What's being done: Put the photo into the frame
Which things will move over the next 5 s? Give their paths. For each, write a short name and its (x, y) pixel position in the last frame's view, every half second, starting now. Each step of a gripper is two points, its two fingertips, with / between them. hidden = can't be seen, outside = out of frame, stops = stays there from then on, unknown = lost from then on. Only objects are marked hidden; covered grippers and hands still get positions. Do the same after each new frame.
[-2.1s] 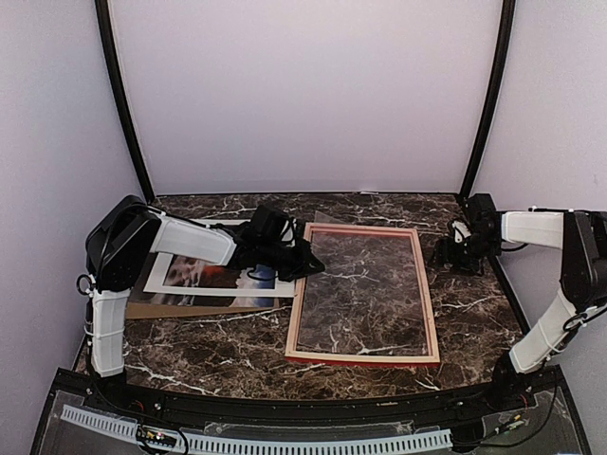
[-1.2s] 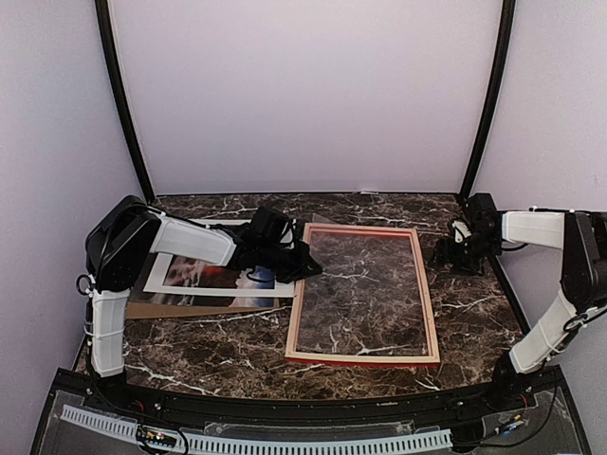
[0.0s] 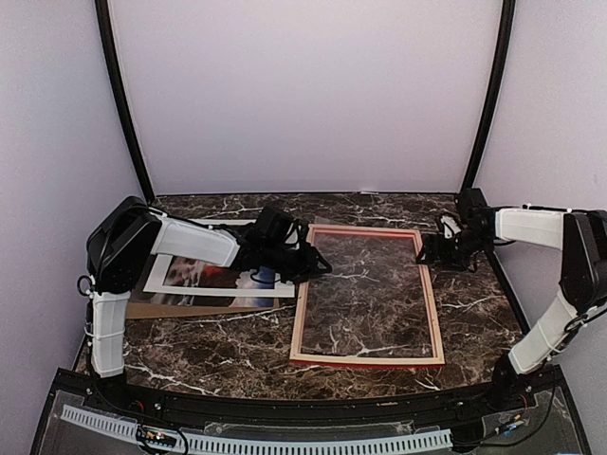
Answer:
wooden picture frame: (366, 293) (366, 293) (366, 293) (366, 293) (366, 293) (366, 293) (366, 293) (366, 293) (376, 291) (388, 288) (388, 288)
clear plastic pane: (367, 289) (366, 291) (366, 292) (366, 292) (366, 292) (366, 292) (366, 292) (366, 292) (376, 290) (388, 288) (388, 288)
robot's left gripper: (321, 275)/(331, 270) (319, 277)/(333, 270) (318, 280)/(333, 274) (310, 280)/(329, 274) (297, 263)/(318, 261) (233, 234)/(259, 228) (182, 231)/(208, 216) (172, 232)/(198, 218) (162, 235)/(188, 222) (150, 251)/(173, 241) (154, 260)/(175, 252)
robot's right gripper: (417, 261)/(438, 266) (376, 265)/(397, 268) (356, 278)/(376, 282) (356, 282)/(376, 286) (357, 283)/(377, 286) (354, 265)/(375, 267) (275, 270)/(297, 267) (257, 313)/(280, 307) (277, 314)/(301, 307) (282, 292)/(306, 289) (274, 285)/(297, 285)

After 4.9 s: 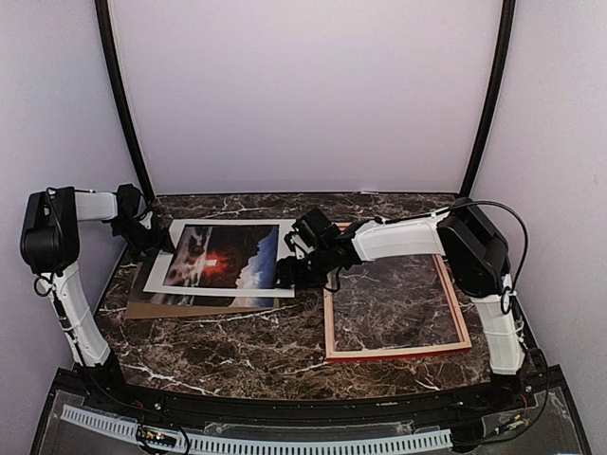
white mat border: (226, 257) (225, 255) (225, 251) (226, 249) (228, 249) (230, 250) (229, 245) (229, 229) (234, 233) (245, 252) (257, 268)
robot's left gripper: (153, 259)/(174, 251) (154, 260)/(175, 252) (160, 260)/(178, 252) (164, 262)/(180, 257) (169, 261)/(179, 260) (168, 259)/(176, 259) (169, 257)/(173, 257) (169, 252)/(171, 252) (170, 228)/(171, 229) (183, 210)/(185, 211) (209, 209)/(210, 210)
robot's right gripper: (274, 285)/(297, 285) (272, 285)/(294, 286) (270, 284)/(291, 286) (269, 284)/(290, 286) (270, 284)/(291, 286) (277, 285)/(299, 286) (282, 274)/(304, 274) (295, 249)/(318, 249) (312, 227)/(338, 223) (317, 229)/(340, 222) (319, 231)/(336, 228)

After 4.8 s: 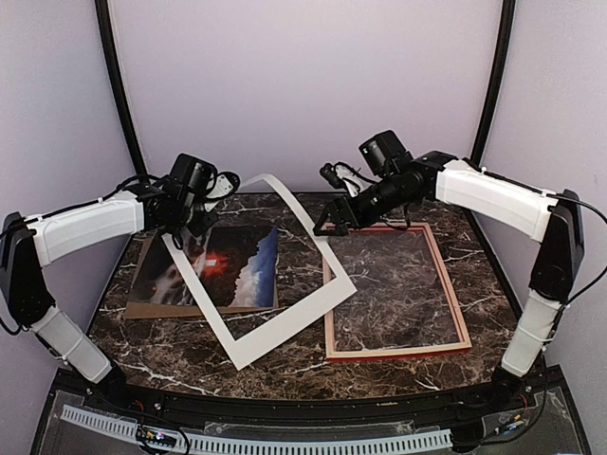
white mat border: (253, 266) (263, 272) (268, 272) (271, 272) (293, 271) (343, 271) (383, 275) (394, 277) stops
robot's left gripper: (201, 208)/(202, 210) (219, 206)/(220, 208) (225, 205)/(226, 207) (225, 206)/(226, 208) (223, 203)/(229, 212) (240, 195)/(261, 226) (245, 198)/(265, 230) (256, 203)/(275, 236) stops
robot's right gripper: (316, 232)/(336, 226) (318, 234)/(330, 234) (320, 240)/(325, 241) (324, 238)/(327, 240) (329, 238)/(330, 238) (382, 232)/(383, 232) (438, 252)/(438, 253) (445, 256)/(445, 256) (441, 258)/(441, 258) (437, 261)/(438, 261) (432, 264)/(433, 264)

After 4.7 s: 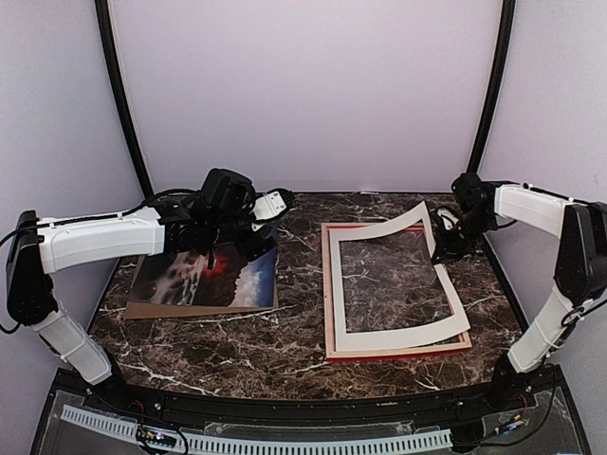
robot's left gripper: (256, 206)/(275, 240) (255, 206)/(274, 240) (254, 206)/(274, 239) (254, 206)/(273, 240) (248, 211)/(270, 245) (239, 223)/(264, 252) (192, 221)/(222, 235) (139, 232)/(168, 227) (138, 252)/(165, 244) (142, 257)/(167, 250) (148, 257)/(167, 251)
robot's right gripper: (433, 262)/(433, 262) (433, 264)/(437, 264) (434, 271)/(443, 272) (431, 272)/(449, 273) (438, 267)/(458, 269) (440, 276)/(452, 278) (432, 278)/(445, 279) (371, 249)/(393, 248) (277, 262)/(297, 259) (272, 273)/(292, 272) (263, 268)/(283, 270)

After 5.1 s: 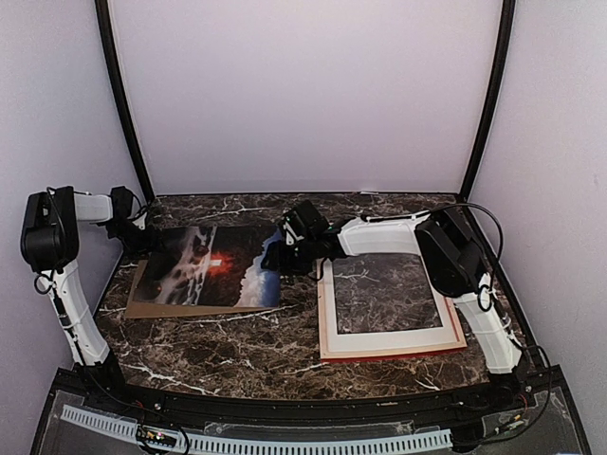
sunset photo: (213, 265) (221, 265) (228, 265) (230, 265) (263, 226) (307, 191) (289, 233) (280, 261) (280, 267) (283, 268) (285, 271)
brown backing board: (205, 272) (212, 273) (219, 273) stops
robot's left gripper: (150, 258)/(168, 251) (155, 260)/(171, 255) (162, 261)/(178, 255) (164, 261)/(181, 255) (159, 228)/(180, 220) (181, 205)/(201, 196) (198, 223)/(213, 204) (210, 259)/(225, 239) (209, 293)/(226, 272) (223, 292)/(233, 277) (230, 280)/(232, 278)
robot's right gripper: (263, 266)/(282, 270) (275, 258)/(289, 266) (280, 258)/(288, 263) (284, 256)/(284, 257) (302, 217)/(303, 217) (327, 165)/(327, 165) (295, 268)/(295, 267) (281, 305)/(281, 304) (281, 308)/(281, 308) (281, 311)/(281, 310) (285, 321)/(287, 315)

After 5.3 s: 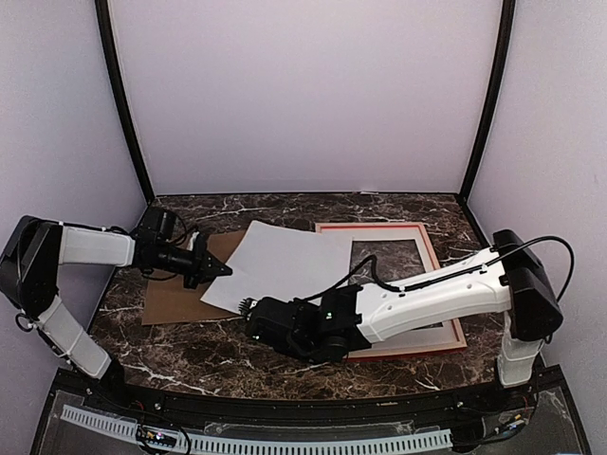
wooden picture frame: (382, 288) (382, 288) (382, 288) (382, 288) (381, 288) (373, 289) (366, 291) (360, 292) stops
clear plastic pane: (382, 288) (382, 288) (382, 288) (382, 288) (381, 288) (373, 289) (366, 291) (360, 292) stops
white mat border: (383, 287) (383, 287) (383, 287) (383, 287) (382, 287) (373, 288) (366, 290) (360, 291) stops
sunset photo: (285, 272) (289, 271) (297, 276) (298, 279) (298, 280) (297, 272) (317, 256) (343, 243) (394, 246) (384, 269) (365, 285)
robot's left gripper: (231, 273)/(231, 272) (238, 251)/(238, 250) (253, 260)/(253, 260) (251, 265)/(252, 264) (251, 266)/(252, 266) (250, 256)/(250, 256) (275, 239)/(275, 239) (336, 202)/(337, 202) (381, 187)/(382, 187) (336, 262)/(337, 262) (314, 280)/(315, 280)
robot's right gripper: (287, 329)/(293, 313) (296, 328)/(320, 294) (389, 264)/(421, 254) (430, 275)/(457, 277) (431, 285)/(448, 288) (427, 292)/(436, 294) (415, 295)/(432, 298) (433, 261)/(454, 267) (444, 259)/(465, 266) (450, 261)/(471, 267) (451, 262)/(472, 268)

